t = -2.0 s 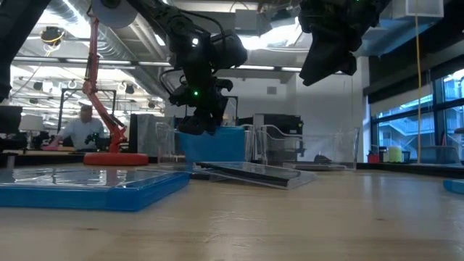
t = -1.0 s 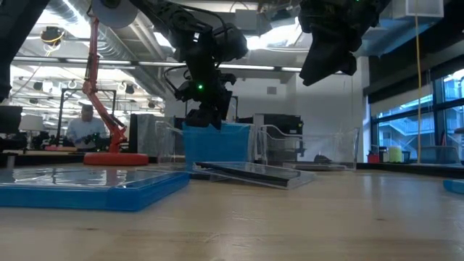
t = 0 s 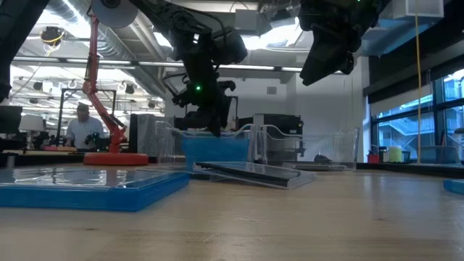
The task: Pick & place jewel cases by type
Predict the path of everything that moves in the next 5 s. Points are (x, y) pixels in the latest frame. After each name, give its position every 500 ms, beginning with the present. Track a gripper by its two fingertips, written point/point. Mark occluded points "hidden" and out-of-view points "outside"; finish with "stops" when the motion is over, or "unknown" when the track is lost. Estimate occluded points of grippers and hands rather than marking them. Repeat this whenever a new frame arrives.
blue translucent disc case: (215, 152) (207, 164) stops
robot's left gripper: (218, 135)/(223, 128) (223, 126)/(229, 120) (246, 76)/(258, 70) (260, 62)/(271, 57) (265, 54)/(276, 44) (241, 101)/(249, 91) (208, 145)/(212, 142) (230, 142)/(236, 137) (226, 143)/(228, 141) (213, 173)/(210, 172) (210, 189)/(206, 192)
robot's right gripper: (302, 79)/(305, 85) (302, 79)/(305, 85) (301, 78)/(304, 84) (293, 71)/(295, 77) (298, 62)/(299, 72) (286, 72)/(286, 84) (268, 119)/(271, 126) (266, 123)/(272, 136) (260, 136)/(271, 152) (254, 148)/(263, 165) (259, 154)/(267, 173)

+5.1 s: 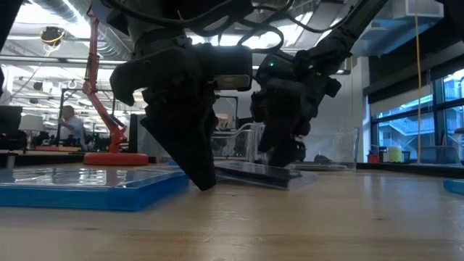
clear jewel case with black tray: (256, 175) (262, 169) (268, 164) (269, 162) (270, 159) (270, 157) (269, 155) (264, 136) (249, 75) (295, 79) (305, 119)
robot's left gripper: (211, 189)/(207, 192) (213, 189)/(211, 192) (214, 188)/(212, 192) (217, 187)/(216, 191) (218, 187)/(217, 191) (208, 176)/(204, 179) (213, 130)/(210, 128) (208, 68)/(208, 61) (197, 65)/(199, 60) (193, 80)/(196, 78) (192, 86)/(195, 85)
robot's right gripper: (261, 151)/(269, 173) (269, 138)/(273, 168) (270, 132)/(273, 164) (271, 141)/(273, 158) (272, 143)/(273, 155) (271, 143)/(273, 155) (272, 144)/(273, 151) (272, 122)/(272, 129) (261, 49)/(261, 55) (303, 69)/(305, 72) (304, 106)/(308, 108)

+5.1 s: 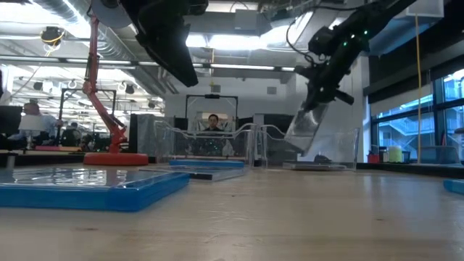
clear jewel case with black tray: (307, 127) (302, 125) (303, 114) (309, 118) (316, 125) (313, 132) (309, 135) (320, 135) (320, 135) (317, 137) (314, 138)
robot's left gripper: (192, 86)/(195, 85) (192, 86)/(195, 85) (192, 86)/(195, 85) (198, 82)/(202, 81) stops
robot's right gripper: (305, 112)/(308, 114) (304, 117)/(307, 119) (302, 97)/(304, 99) (311, 79)/(312, 80) (313, 101)/(313, 102) (316, 119)/(315, 119) (308, 118)/(306, 118) (322, 119)/(320, 119) (318, 118)/(317, 119) (314, 123)/(312, 124) (310, 131)/(308, 131)

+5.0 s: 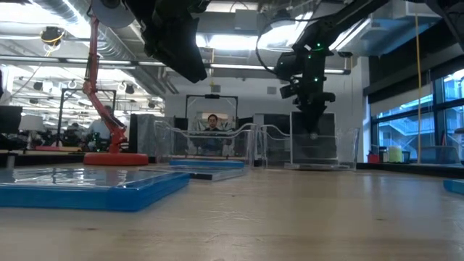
clear jewel case with black tray: (314, 138) (316, 137) (319, 136) (318, 137) (316, 138) (314, 140) (313, 142) (319, 155) (323, 163) stops
robot's left gripper: (198, 82)/(204, 80) (198, 82)/(204, 80) (198, 82)/(204, 80) (198, 82)/(204, 79) (202, 80)/(208, 77) (203, 78)/(210, 75) (203, 78)/(210, 75) (203, 78)/(210, 75) (203, 79)/(211, 74) (203, 79)/(212, 74) (182, 90)/(188, 83)
robot's right gripper: (310, 131)/(308, 131) (317, 130)/(313, 131) (324, 128)/(320, 130) (323, 130)/(321, 131) (321, 131)/(316, 131) (318, 132)/(310, 130) (311, 132)/(304, 129) (311, 132)/(308, 127) (310, 125)/(310, 119) (283, 73)/(284, 82) (284, 29)/(274, 50)

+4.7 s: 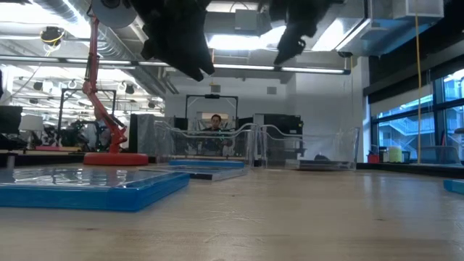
blue translucent disc case: (83, 187) (83, 187) (83, 187) (83, 187) (83, 187) (83, 187) (83, 187) (86, 188) (94, 188) (104, 188) (95, 185)
robot's left gripper: (203, 80)/(211, 74) (146, 99)/(150, 93) (96, 97)/(96, 92) (104, 98)/(108, 90) (41, 94)/(27, 75) outside outside outside outside/(12, 150) outside/(39, 146) outside/(28, 153)
robot's right gripper: (279, 49)/(276, 65) (288, 19)/(274, 43) (267, 43)/(254, 64) (254, 71)/(244, 88) (246, 84)/(252, 120) (229, 63)/(246, 112) (225, 33)/(248, 101) (185, 126)/(225, 183) (175, 137)/(218, 189) (175, 140)/(217, 192) (157, 114)/(193, 172)

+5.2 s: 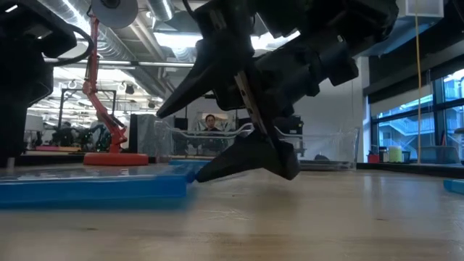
blue translucent disc case: (91, 184) (85, 178) (78, 162) (72, 127) (66, 100) (64, 91) (63, 88) (63, 89) (71, 96) (77, 97) (78, 96)
robot's left gripper: outside/(30, 159) outside/(31, 159) outside/(30, 159) outside/(29, 160) outside/(27, 160) outside/(22, 154) outside/(39, 140) outside/(33, 147) stops
robot's right gripper: (157, 107)/(194, 171) (153, 84)/(187, 159) (158, 71)/(179, 146) (156, 36)/(155, 104) (162, 45)/(142, 75) (162, 73)/(131, 43) (154, 85)/(129, 30) (144, 61)/(136, 11) (142, 42)/outside (139, 37)/outside (141, 42)/(145, 5)

